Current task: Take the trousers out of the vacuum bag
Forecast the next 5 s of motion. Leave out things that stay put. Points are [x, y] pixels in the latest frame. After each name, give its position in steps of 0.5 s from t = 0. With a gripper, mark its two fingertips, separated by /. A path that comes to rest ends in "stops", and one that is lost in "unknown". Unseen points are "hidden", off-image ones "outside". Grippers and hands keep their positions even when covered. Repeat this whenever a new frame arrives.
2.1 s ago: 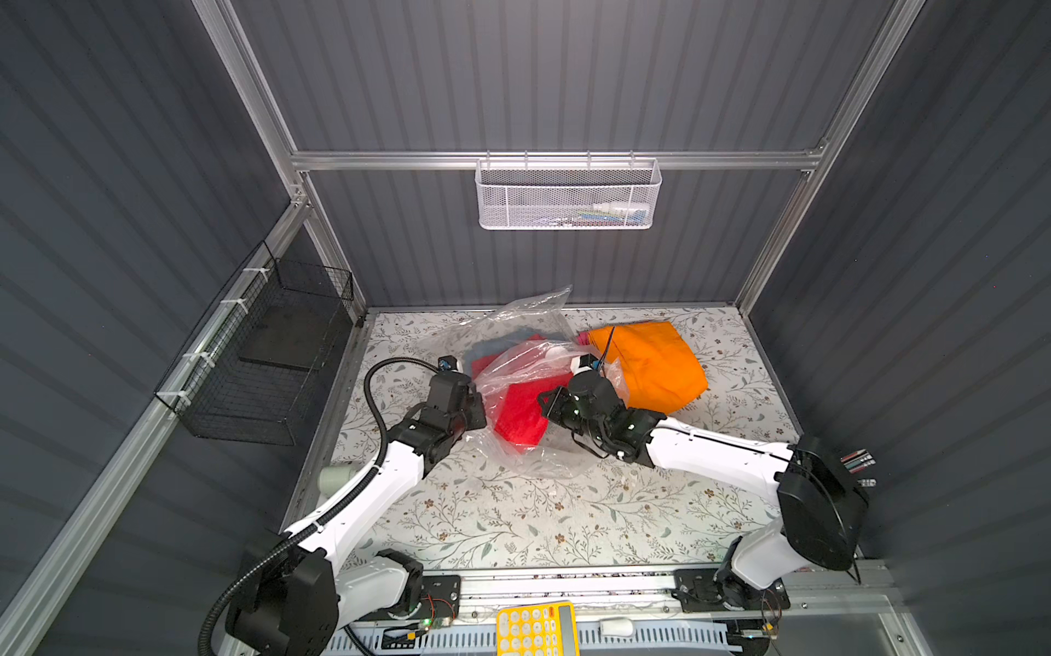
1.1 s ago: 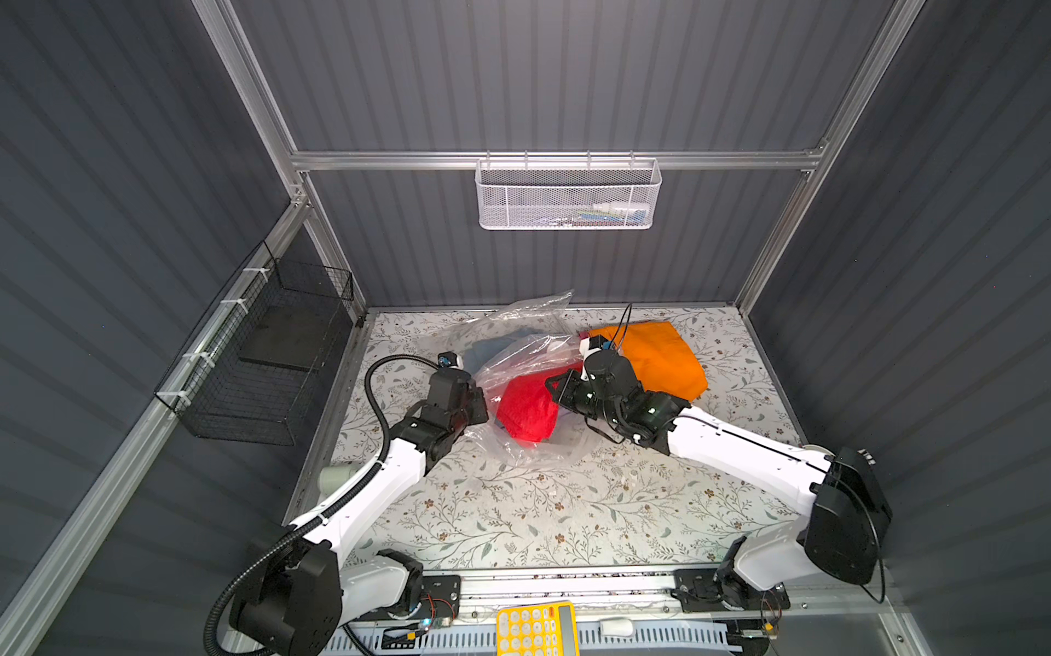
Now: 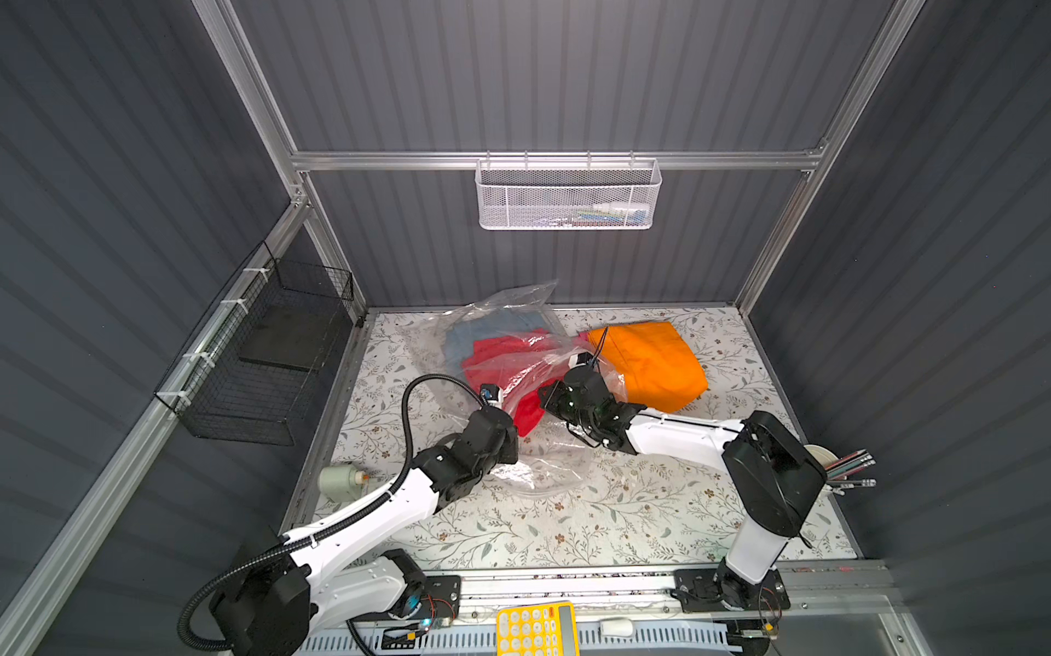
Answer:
red trousers: [522, 376] [530, 388] [546, 405] [556, 413] [558, 413] [558, 412] [565, 407] [566, 390] [579, 379] [570, 371] [584, 380]
clear plastic vacuum bag: [517, 384] [517, 384] [516, 383] [514, 380] [512, 377] [512, 376] [512, 371] [510, 368] [515, 362] stops
left gripper: [514, 440]/[516, 446] [518, 434]/[519, 440] [520, 426]/[522, 433] [523, 419]/[525, 425] [527, 412]/[529, 418] [527, 408]/[529, 415] [527, 405]/[529, 412] [525, 401]/[527, 408] [531, 400]/[533, 406] [527, 395]/[528, 401] [522, 385]/[524, 392]
right gripper: [540, 390]/[542, 397] [547, 397]/[549, 404] [558, 401]/[560, 408] [561, 399]/[563, 406] [558, 395]/[560, 402] [553, 394]/[555, 400] [568, 385]/[570, 392] [563, 368]/[564, 374] [583, 354]/[584, 360] [569, 344]/[571, 350] [593, 354]/[594, 360]

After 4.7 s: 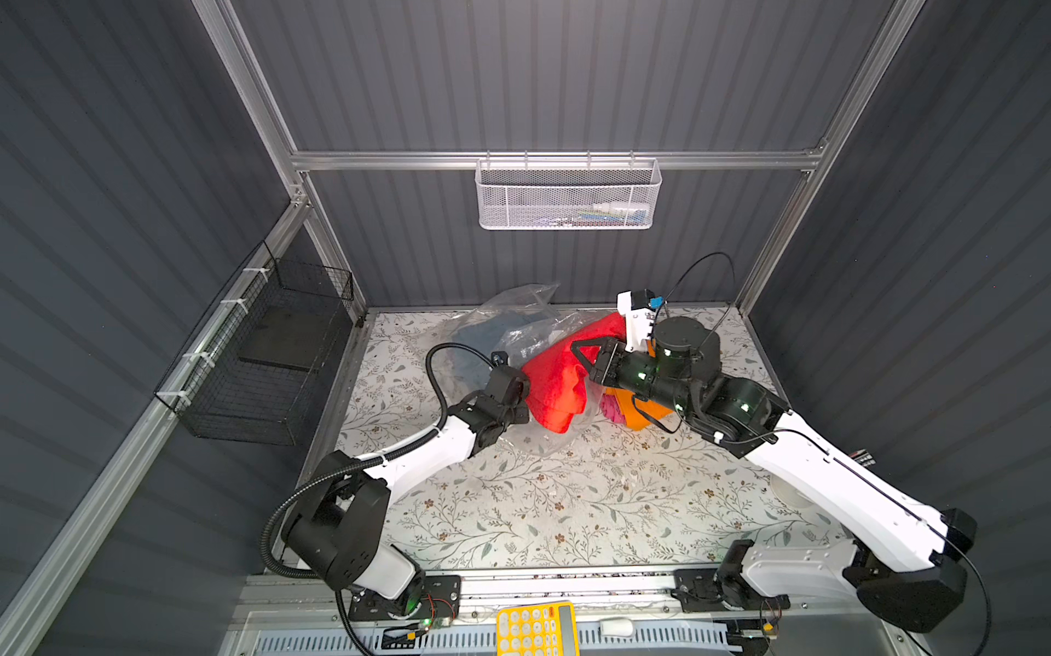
red trousers: [571, 371] [593, 387] [581, 367] [570, 348] [607, 318] [680, 335] [704, 395] [683, 423] [658, 427] [638, 448] [631, 461]
left gripper: [525, 390]/[527, 397] [519, 382]/[522, 389] [518, 381]/[521, 388] [517, 380]/[521, 387] [519, 380]/[523, 387] [509, 379]/[512, 385] [492, 375]/[495, 382] [485, 373]/[489, 380] stops
right gripper: [571, 343]/[573, 349] [608, 361]/[608, 367] [593, 337]/[592, 344] [578, 313]/[576, 320] [622, 285]/[620, 292] [694, 305]/[691, 311] [713, 364]/[709, 370] [687, 392]/[685, 399] [663, 398]/[661, 404] [654, 440]/[653, 445] [652, 476]/[650, 481]

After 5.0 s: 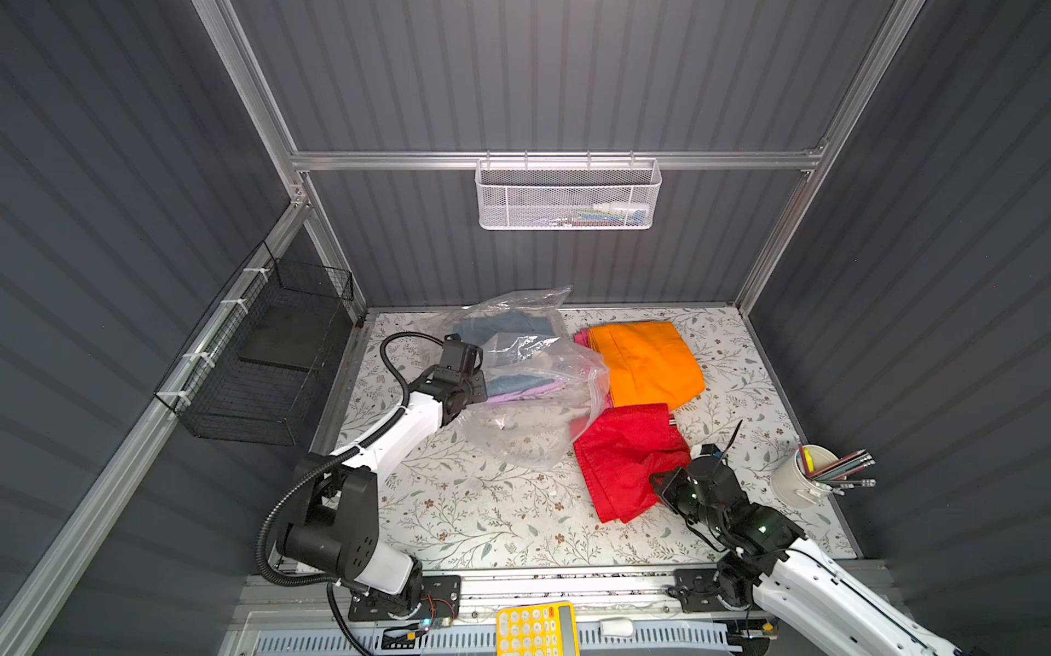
left gripper: [481, 371]/[484, 377] [481, 372]/[484, 379] [483, 375]/[486, 382] [482, 383]/[485, 389] [481, 390]/[484, 397] [481, 392]/[485, 399] [482, 400]/[485, 407] [483, 408]/[486, 415] [484, 409]/[487, 415] [485, 404]/[488, 411] [486, 399]/[489, 406]
right gripper: [652, 476]/[650, 481] [680, 459]/[660, 472] [663, 437]/[642, 450] [652, 416]/[645, 440] [621, 398]/[629, 434] [531, 395]/[544, 429] [525, 394]/[537, 424] [520, 392]/[530, 420] [515, 394]/[525, 421] [512, 399]/[522, 425] [508, 403]/[518, 429]

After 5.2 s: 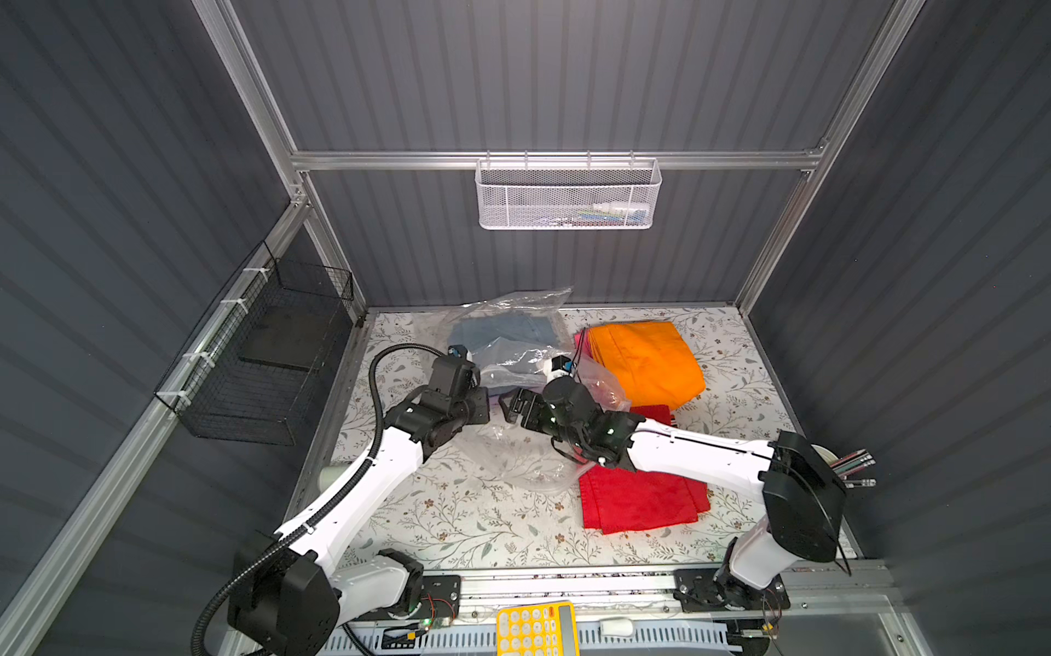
right gripper: [501, 397]/[507, 421] [512, 417]/[517, 438] [501, 389]/[504, 410] [509, 387]/[511, 407] [507, 379]/[507, 397] [508, 377]/[508, 395] [509, 377]/[510, 394] stops

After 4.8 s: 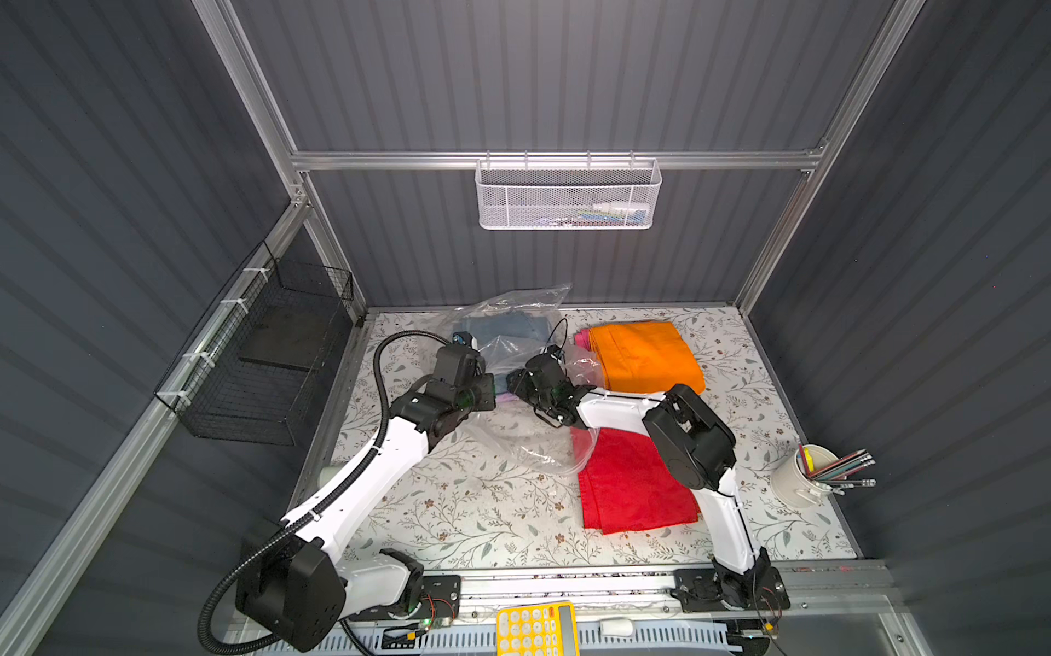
purple garment: [514, 389] [513, 385] [513, 384] [514, 396] [516, 407] [516, 407] [514, 405] [511, 403] [509, 400] [519, 415] [517, 417]
left gripper: [491, 384]/[494, 390] [488, 386]/[492, 393] [486, 389]/[489, 396] [486, 391]/[489, 398] [486, 394]/[489, 400] [486, 394]/[489, 400] [486, 390]/[489, 397] [486, 384]/[489, 390] [479, 395]/[483, 402] stops
right gripper: [507, 376]/[509, 390] [513, 369]/[514, 380] [517, 366]/[517, 375] [518, 378]/[518, 389] [519, 390]/[519, 403] [516, 391]/[518, 405] [513, 387]/[514, 401] [507, 385]/[509, 400] [514, 384]/[514, 394] [529, 389]/[527, 402] [516, 396]/[517, 409]

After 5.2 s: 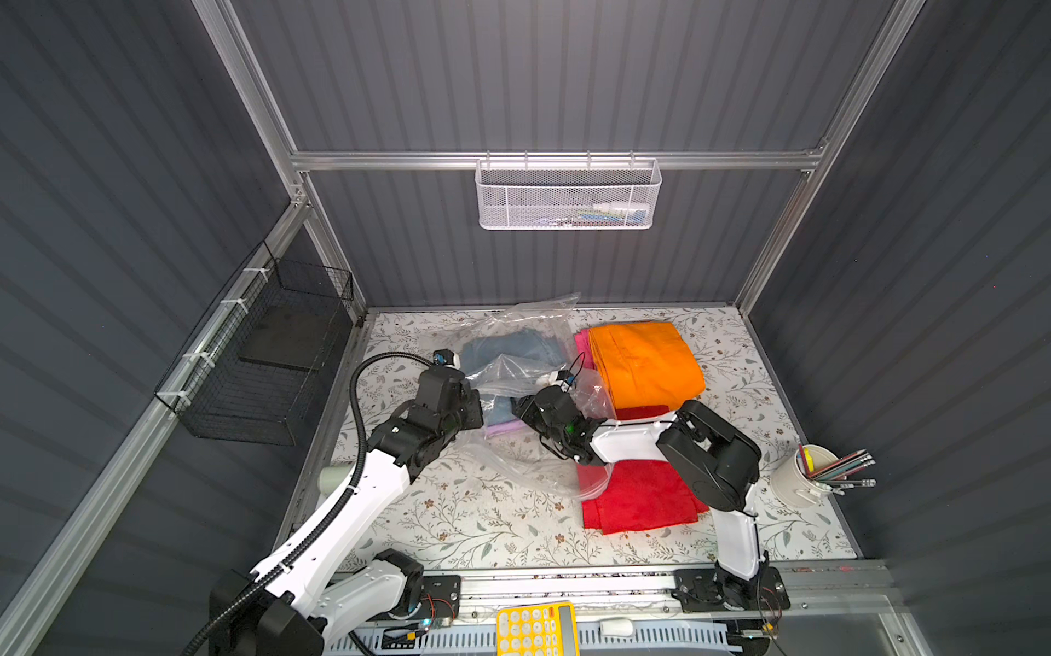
clear plastic vacuum bag: [527, 395] [528, 391] [530, 389] [529, 385] [526, 379] [525, 376] [529, 377] [512, 361] [522, 366] [521, 376] [521, 387]
blue-grey trousers: [512, 371] [510, 367] [510, 366] [508, 363] [505, 357] [503, 355] [506, 358] [491, 336] [498, 344] [499, 353] [501, 362]
purple garment: [516, 418] [517, 412] [519, 412] [517, 409] [511, 401] [510, 398] [516, 400] [493, 374] [511, 385] [511, 396] [511, 406]
left gripper: [478, 400]/[481, 407] [478, 400]/[481, 407] [479, 398]/[482, 405] [479, 391]/[482, 397] [478, 380]/[482, 387] [477, 374]/[481, 381] [476, 376]/[479, 382] [475, 361]/[478, 367] [476, 367]/[479, 374] stops
right gripper: [511, 399]/[512, 412] [520, 387]/[521, 400] [524, 381]/[524, 395] [519, 376]/[519, 390] [511, 369]/[511, 381] [507, 363]/[507, 375] [509, 361]/[511, 372] [483, 341]/[484, 353] [498, 343]/[499, 354] [498, 362]/[500, 374] [499, 382]/[501, 394]

